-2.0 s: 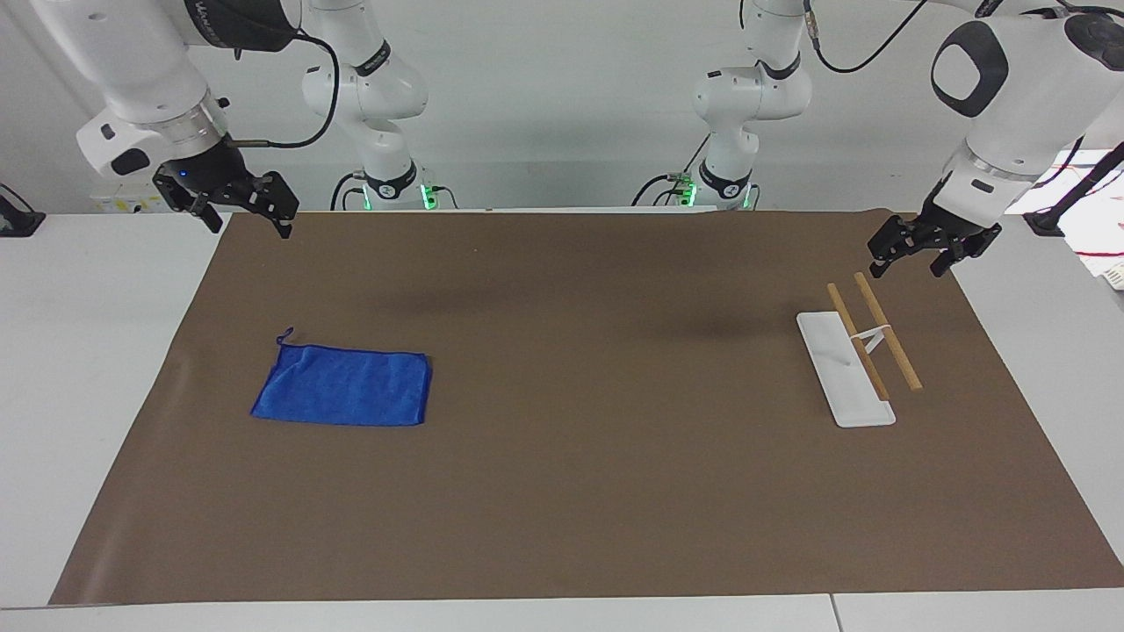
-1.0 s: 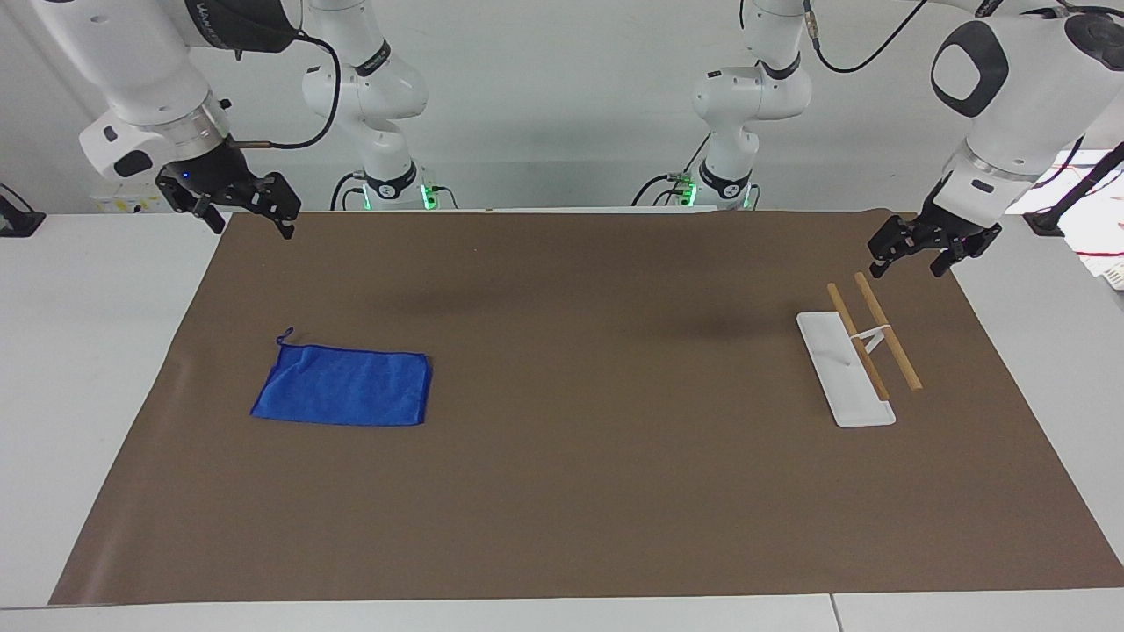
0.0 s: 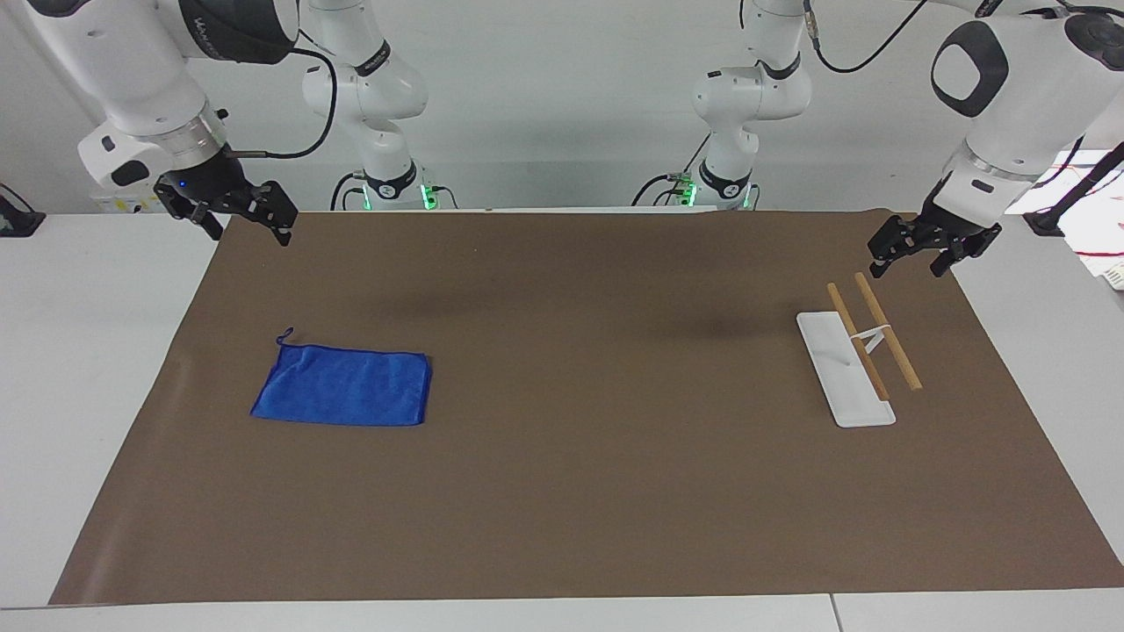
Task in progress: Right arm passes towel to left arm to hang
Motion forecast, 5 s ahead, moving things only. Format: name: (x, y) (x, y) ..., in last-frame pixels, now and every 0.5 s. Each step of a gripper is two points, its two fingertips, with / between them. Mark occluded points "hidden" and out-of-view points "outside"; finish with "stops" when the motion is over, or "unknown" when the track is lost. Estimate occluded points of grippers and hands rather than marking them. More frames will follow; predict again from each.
blue towel: (344, 384) (344, 384) (344, 384) (344, 384) (344, 384) (349, 385) (362, 382) (399, 364) (517, 338) (637, 324) (689, 315)
robot's right gripper: (223, 236)/(286, 242) (229, 263)/(291, 268) (266, 342)/(322, 343) (300, 371)/(349, 371) (315, 376)/(361, 374) (330, 377)/(353, 376) (348, 368)/(356, 368) (393, 337)/(401, 337) (505, 314)/(511, 314) (633, 292)/(636, 293) (679, 285)/(681, 286)

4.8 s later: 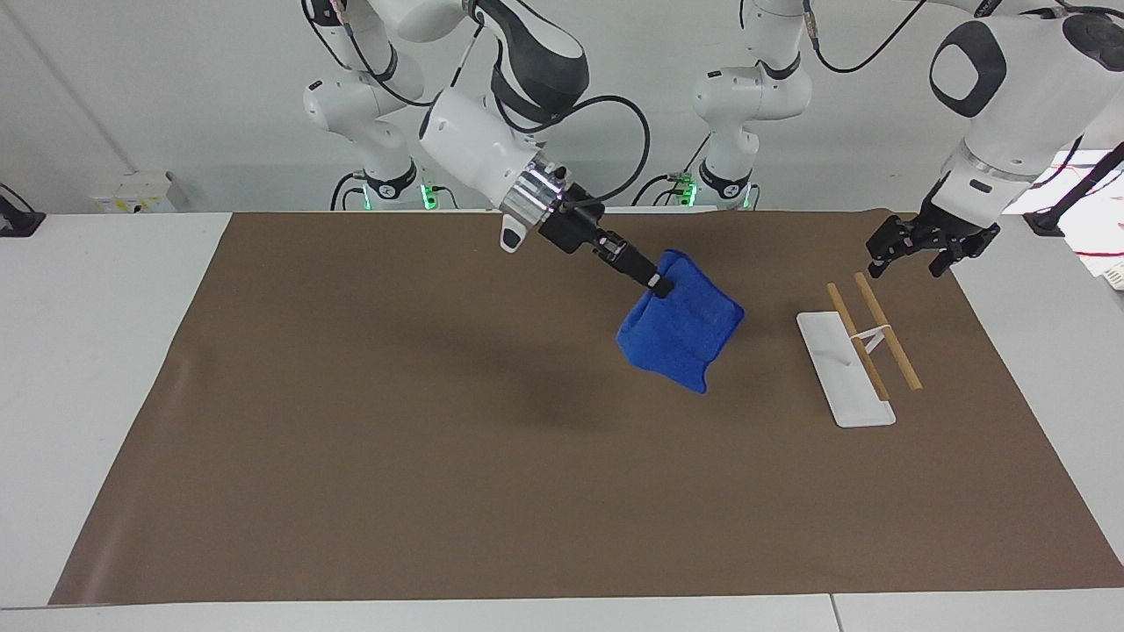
blue towel: (681, 323) (702, 301) (715, 289) (716, 289) (711, 290) (714, 290) (724, 300) (808, 343) (819, 335) (871, 343) (885, 344)
robot's left gripper: (877, 273)/(934, 271) (877, 273)/(933, 272) (847, 285)/(891, 277) (782, 303)/(801, 282) (740, 313)/(744, 293) (748, 308)/(748, 306) (773, 311)/(773, 310) (819, 320)/(820, 319) (867, 321)/(868, 320) (933, 320)/(934, 319) (968, 317)/(969, 316)
robot's right gripper: (668, 291)/(671, 293) (694, 271)/(697, 272) (706, 261)/(709, 262) (705, 262)/(709, 263) (704, 265)/(707, 266) (703, 267)/(706, 268) (700, 272)/(704, 273) (616, 335)/(641, 326) (495, 390)/(542, 375) (375, 396)/(433, 388) (292, 354)/(355, 353)

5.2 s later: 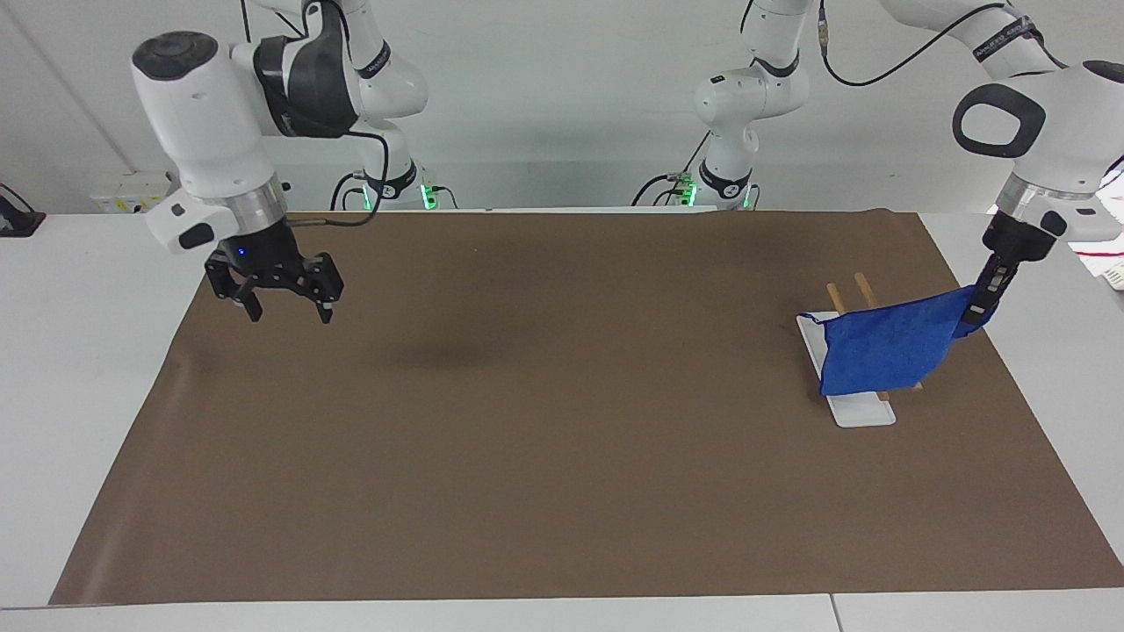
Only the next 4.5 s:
blue towel: (889, 344) (886, 350) (875, 356) stops
robot's left gripper: (973, 320)/(974, 319) (971, 329)/(971, 328) (970, 332)/(973, 327) (955, 331)/(971, 307) (913, 336)/(942, 317) (869, 321)/(913, 308) (872, 295)/(921, 286) (876, 279)/(927, 272) (875, 274)/(927, 268) (875, 269)/(928, 266)
robot's right gripper: (265, 321)/(330, 322) (226, 236)/(292, 242) (241, 241)/(303, 250) stops

